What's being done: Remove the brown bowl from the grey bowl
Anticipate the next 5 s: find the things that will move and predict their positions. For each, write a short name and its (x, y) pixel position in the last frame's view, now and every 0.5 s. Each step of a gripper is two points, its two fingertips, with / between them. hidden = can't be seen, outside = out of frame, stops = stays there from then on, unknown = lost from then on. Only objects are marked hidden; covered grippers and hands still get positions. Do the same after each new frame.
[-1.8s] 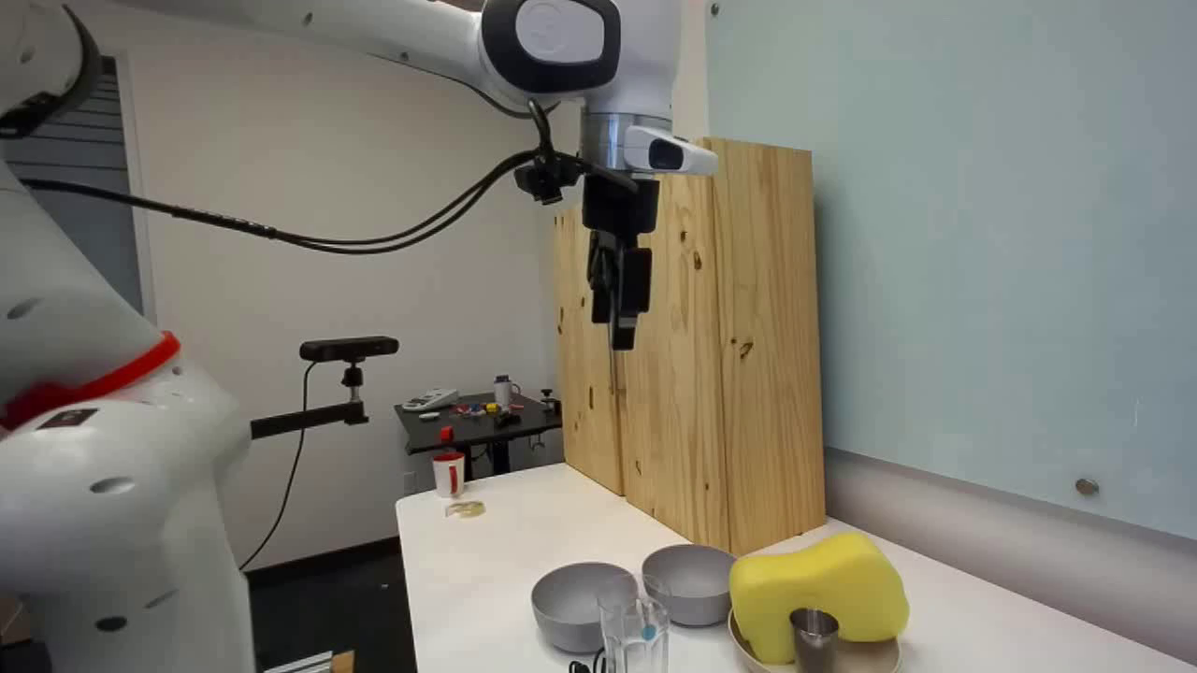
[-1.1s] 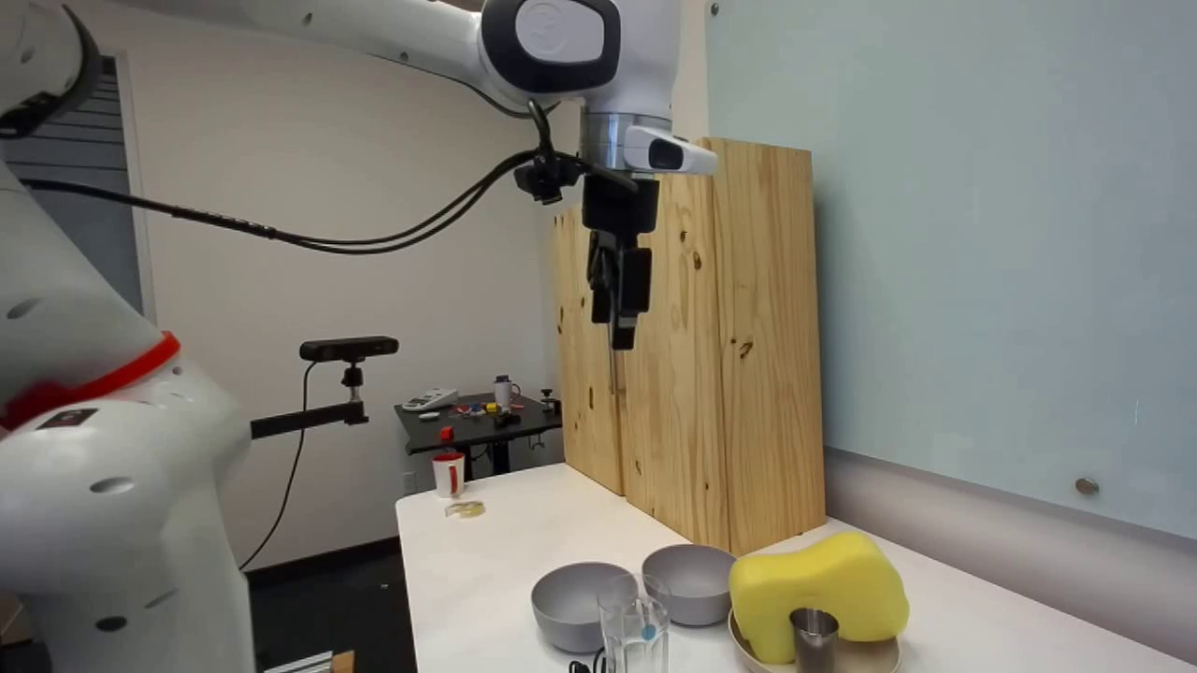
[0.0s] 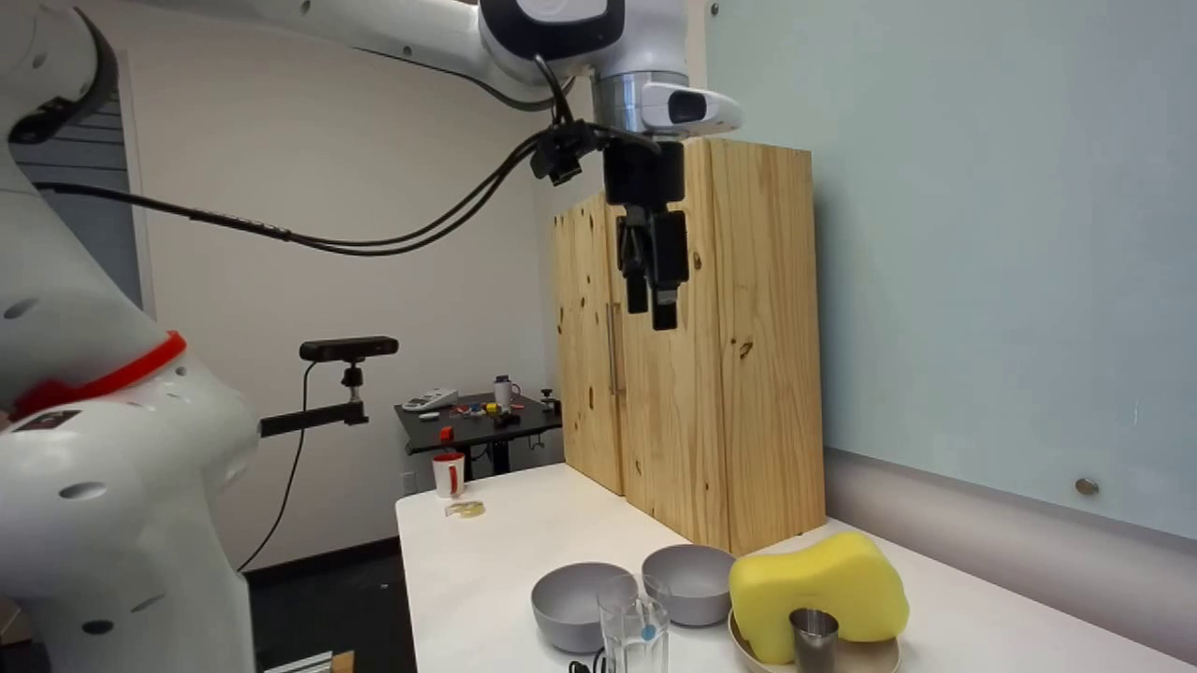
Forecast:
gripper: (669, 327)/(643, 313) (716, 341)/(679, 328) (851, 389)/(774, 371) (975, 495)/(863, 454) (990, 502)/(883, 469) (946, 558)/(834, 518) (946, 563)/(828, 522) (1025, 580)/(885, 558) (1024, 627)/(888, 602) outside/(869, 654) outside/(873, 658)

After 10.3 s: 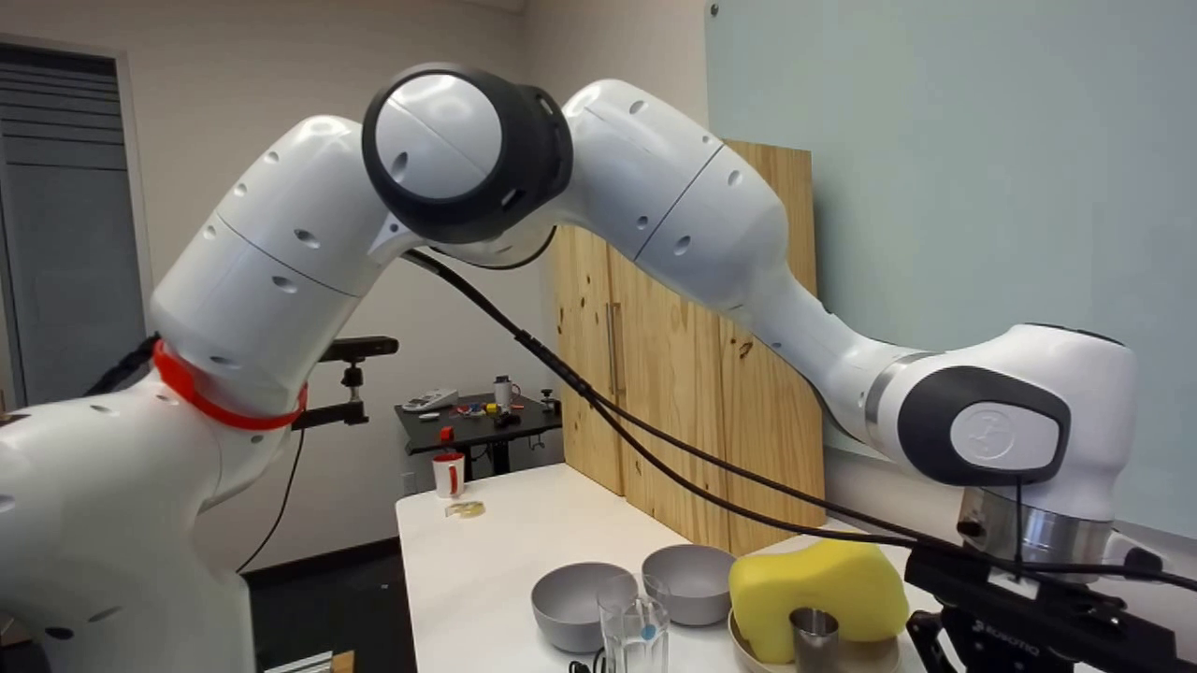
brown bowl: hidden hidden hidden hidden (1036, 641) (991, 653) (983, 659) (978, 664) (973, 667) stops
gripper: outside outside outside (991, 607)/(983, 605) (965, 614)/(958, 612) (936, 640)/(929, 639) outside outside outside outside outside

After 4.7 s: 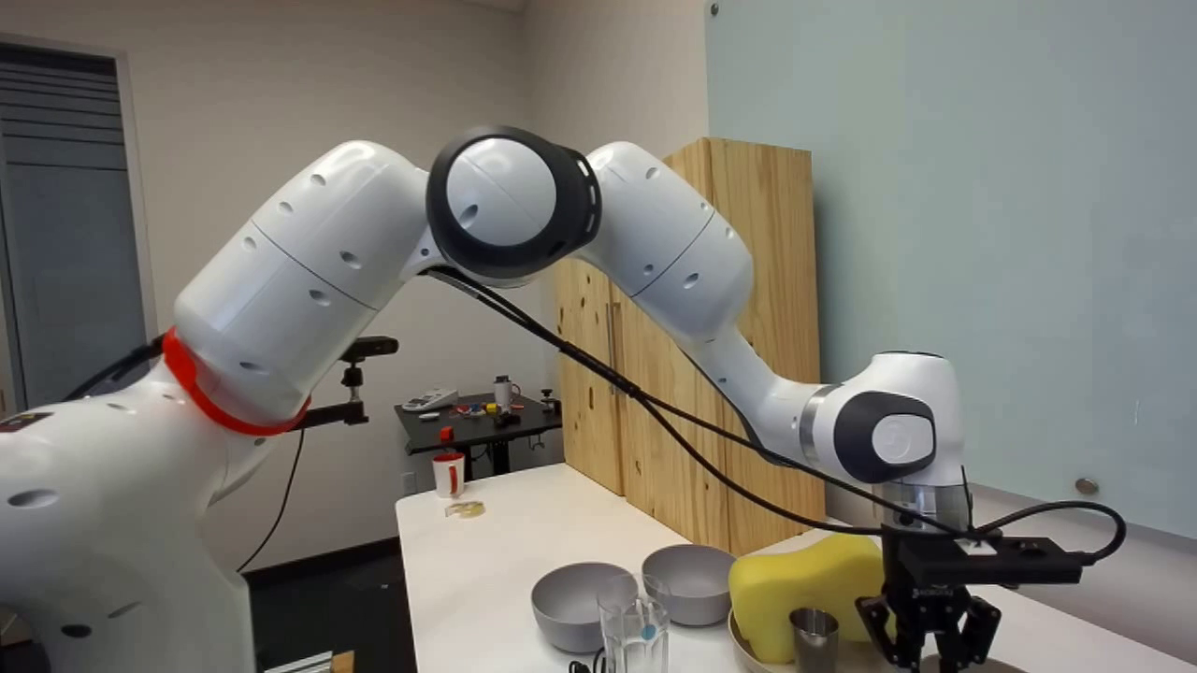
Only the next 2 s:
gripper: outside (996, 668)/(918, 671) (1067, 585)/(963, 590) (1099, 582)/(972, 572) (995, 583)/(898, 563)

